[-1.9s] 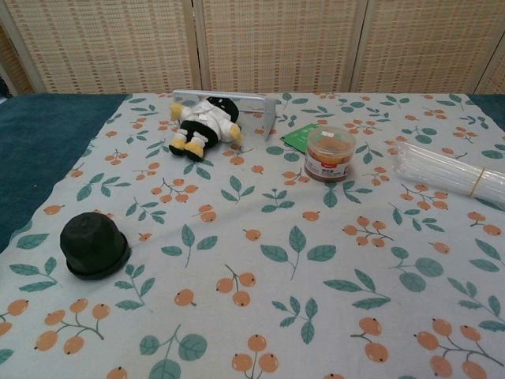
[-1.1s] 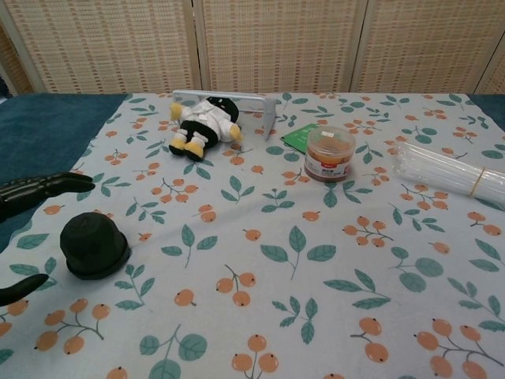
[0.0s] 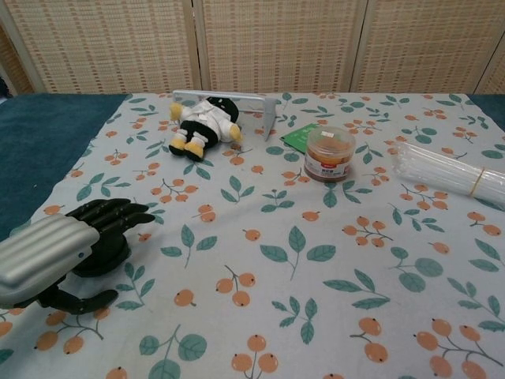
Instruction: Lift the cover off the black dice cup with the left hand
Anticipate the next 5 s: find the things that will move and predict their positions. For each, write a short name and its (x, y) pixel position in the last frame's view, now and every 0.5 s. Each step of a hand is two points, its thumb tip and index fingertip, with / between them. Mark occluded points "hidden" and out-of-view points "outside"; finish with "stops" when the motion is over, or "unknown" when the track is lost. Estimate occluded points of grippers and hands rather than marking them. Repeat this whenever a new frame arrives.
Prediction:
black dice cup cover: (94, 242) (90, 235) (82, 223) (68, 161) (73, 135) (83, 132) (86, 152) (101, 188) (109, 211) (108, 229) (101, 237)
black dice cup base: (98, 252) (94, 246) (86, 235) (75, 167) (75, 124) (85, 115) (93, 160) (106, 196) (114, 220) (112, 236) (106, 246)
left robot hand: (117, 293)/(154, 218) (107, 272)/(139, 207) (81, 259)/(116, 220) (67, 160)/(92, 140) (65, 112)/(103, 133) (76, 108)/(118, 143) (94, 150)/(120, 137) (113, 199)/(141, 180) (127, 228)/(164, 188) (130, 252)/(172, 195) (124, 260)/(167, 195)

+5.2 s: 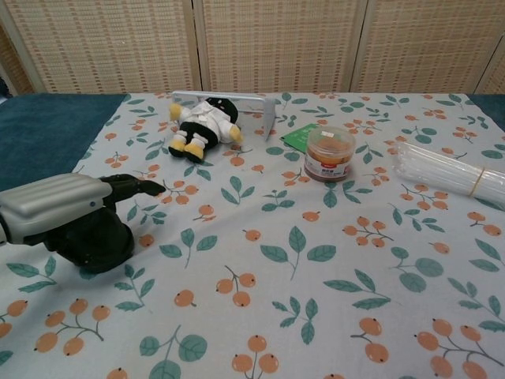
black dice cup cover: (99, 238) (99, 238) (100, 222) (103, 197) (114, 225) (124, 227) (125, 227) (126, 229) (123, 229) (127, 216) (130, 207)
black dice cup base: (103, 248) (103, 247) (106, 231) (110, 208) (121, 234) (127, 238) (128, 238) (128, 239) (127, 240) (133, 228) (136, 220)
left robot hand: (121, 258)/(164, 190) (96, 256)/(143, 201) (92, 242)/(132, 197) (95, 220)/(129, 176) (108, 246)/(142, 205) (107, 245)/(146, 195) (107, 239)/(140, 199) (107, 243)/(145, 202) (107, 246)/(146, 204) (112, 233)/(147, 190) (115, 223)/(147, 179)

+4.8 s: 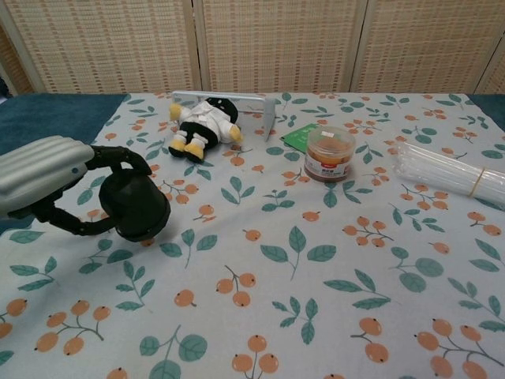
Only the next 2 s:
black dice cup cover: (133, 203) (125, 212) (134, 189) (116, 182) (91, 202)
black dice cup base: (140, 216) (130, 225) (150, 241) (154, 244) (154, 244)
left robot hand: (117, 220)/(150, 174) (111, 227)/(143, 186) (120, 203)/(143, 157) (106, 195)/(125, 151) (80, 219)/(106, 177)

